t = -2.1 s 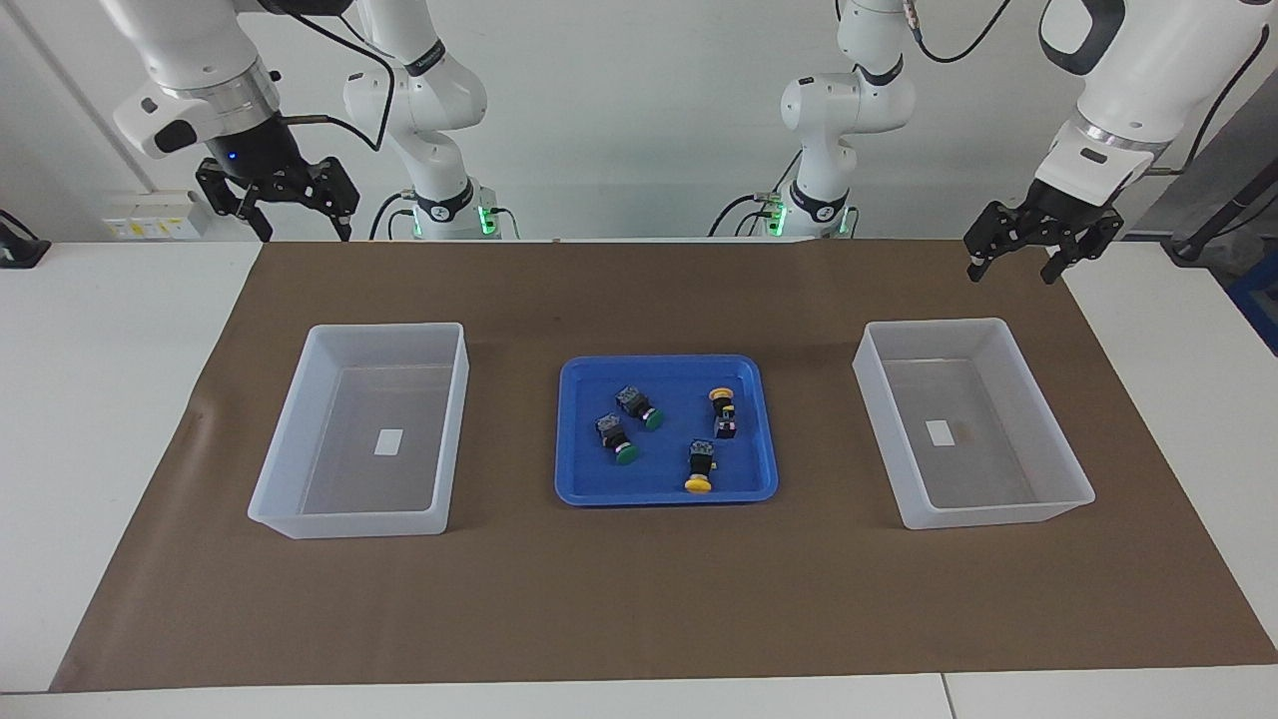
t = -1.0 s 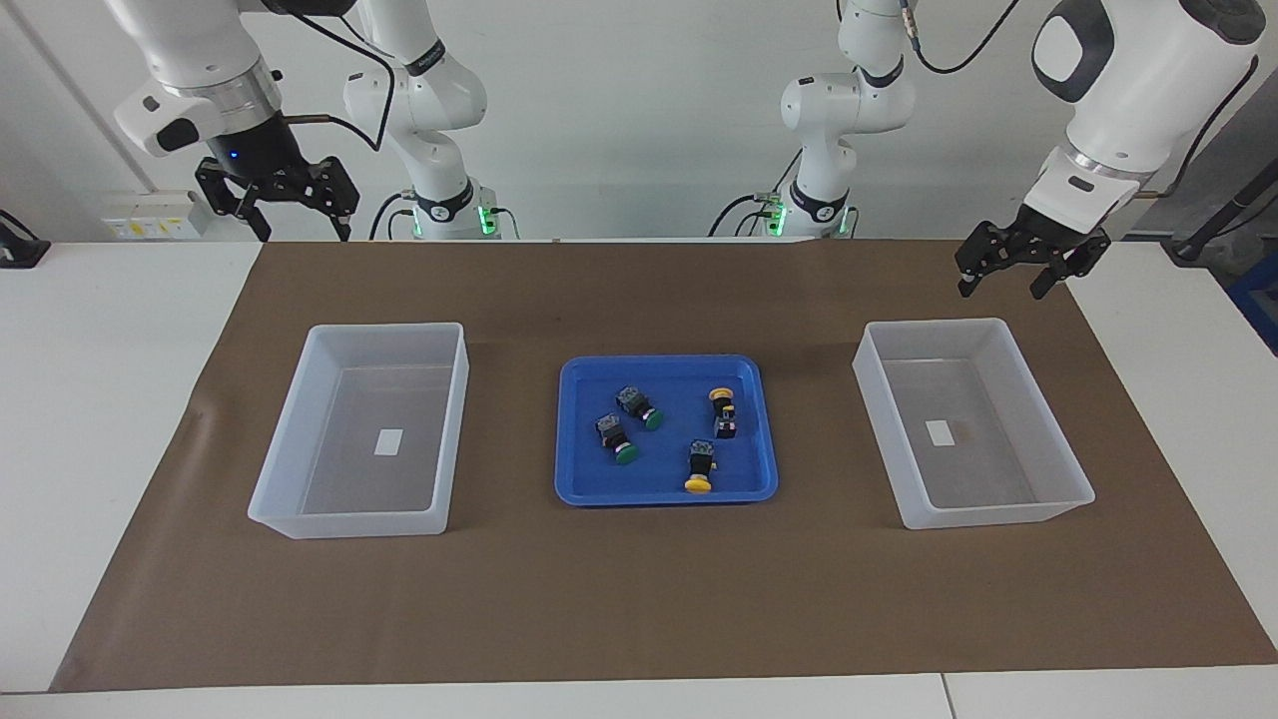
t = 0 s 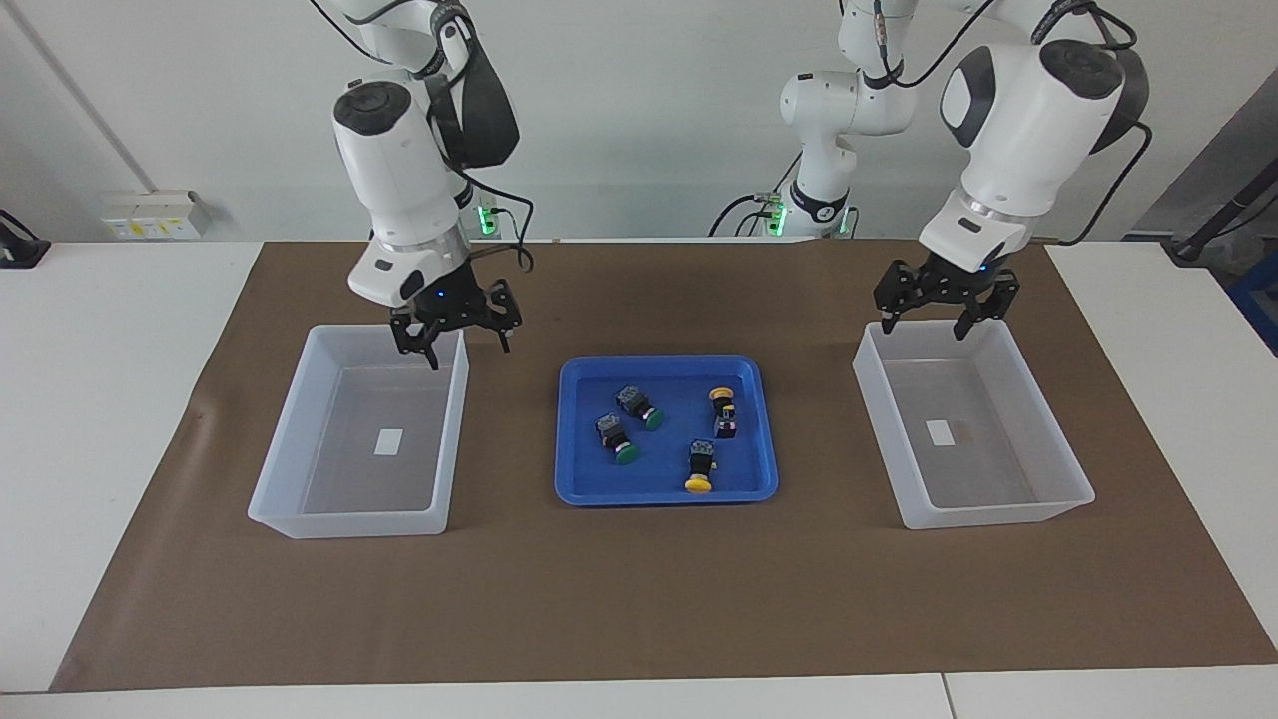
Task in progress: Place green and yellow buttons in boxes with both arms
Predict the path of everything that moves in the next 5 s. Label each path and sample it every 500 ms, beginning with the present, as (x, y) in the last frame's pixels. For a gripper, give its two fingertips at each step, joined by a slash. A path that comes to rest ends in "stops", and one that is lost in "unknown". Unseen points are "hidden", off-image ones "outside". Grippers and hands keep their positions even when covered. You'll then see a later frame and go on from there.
green push button: (617, 439) (617, 439) (617, 439) (617, 439) (617, 439) (611, 438) (591, 432) (433, 429) (382, 445) (387, 453) (387, 453)
yellow push button: (723, 411) (723, 411) (723, 411) (728, 411) (792, 411) (932, 417) (986, 424) (967, 464) (955, 471) stops
robot's left gripper: (818, 368)/(880, 372) (748, 398)/(806, 403) (696, 413)/(749, 421) (717, 420)/(735, 422) (832, 412)/(852, 412) (951, 425)/(972, 424) (974, 449)/(995, 448) (954, 471)/(1000, 470) (935, 443)/(1002, 447) (777, 433)/(839, 445) (691, 441)/(748, 452)
robot's right gripper: (497, 410)/(557, 390) (548, 446)/(602, 425) (575, 443)/(625, 419) (582, 443)/(630, 420) (591, 441)/(623, 425) (596, 442)/(617, 432) (516, 420)/(542, 412) (390, 427)/(418, 418) (366, 443)/(392, 435) (351, 449)/(401, 432) (349, 419)/(412, 397)

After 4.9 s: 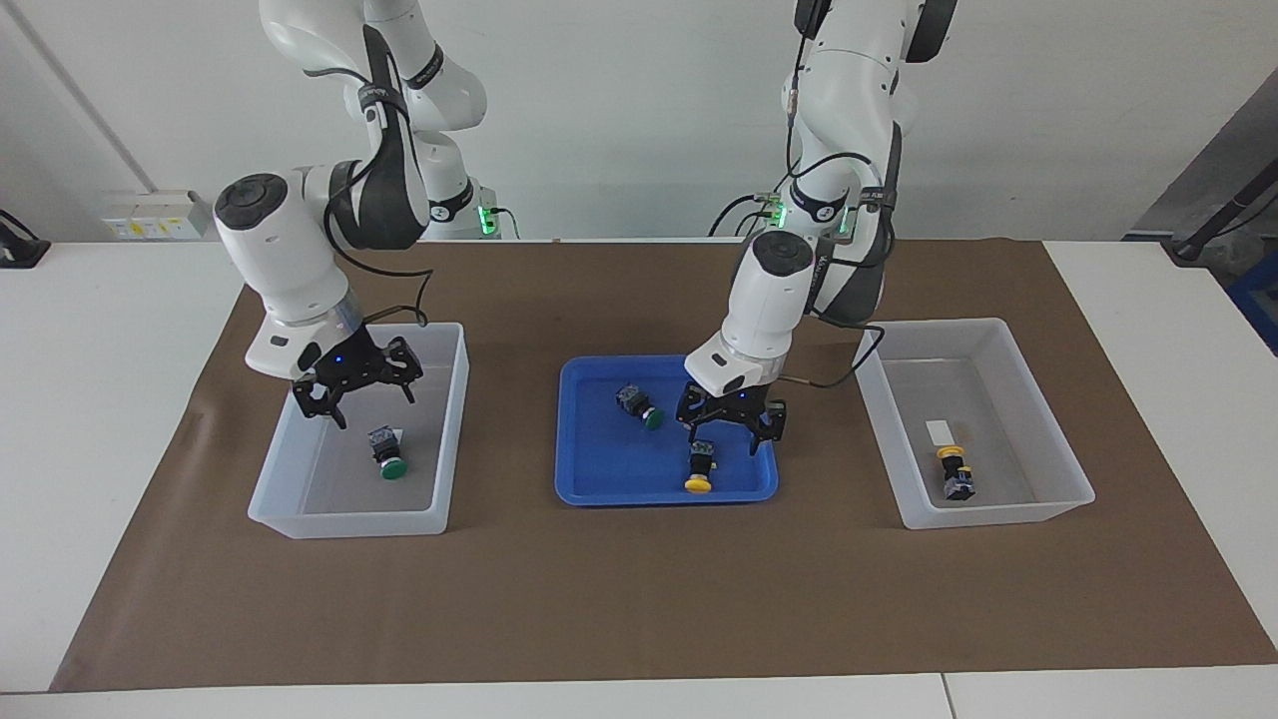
green push button: (639, 407) (639, 407) (639, 407) (639, 407) (639, 407) (637, 407) (629, 399) (496, 400) (426, 414) (405, 421) (405, 423)
yellow push button: (701, 467) (701, 467) (712, 466) (804, 455) (943, 445) (981, 440) (949, 457) (929, 469) stops
robot's left gripper: (694, 440)/(751, 452) (683, 449)/(728, 458) (694, 456)/(718, 459) (799, 435)/(826, 436) (927, 426)/(952, 423) (971, 425)/(996, 423) (923, 448)/(948, 448) (917, 450)/(971, 449) (946, 397)/(1006, 396) (969, 314)/(1035, 315) (983, 295)/(1052, 296)
robot's right gripper: (343, 425)/(406, 402) (432, 399)/(493, 380) (517, 419)/(573, 394) (577, 429)/(623, 399) (607, 427)/(648, 396) (623, 420)/(648, 400) (614, 403)/(636, 391) (460, 407)/(488, 398) (388, 422)/(414, 412) (389, 418)/(420, 406) (356, 419)/(415, 398)

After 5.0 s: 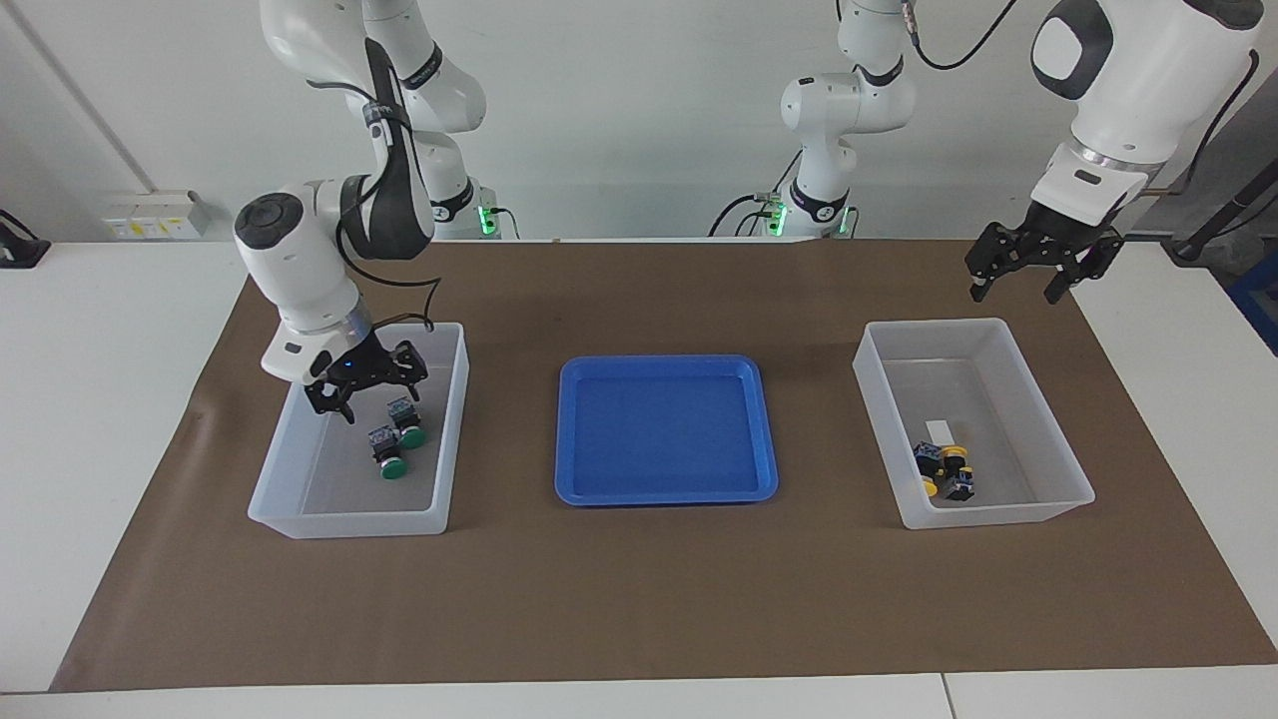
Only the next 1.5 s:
robot's right gripper: (355, 419)/(414, 398) (322, 378)/(389, 373) (286, 311)/(357, 314) (247, 267)/(319, 274)

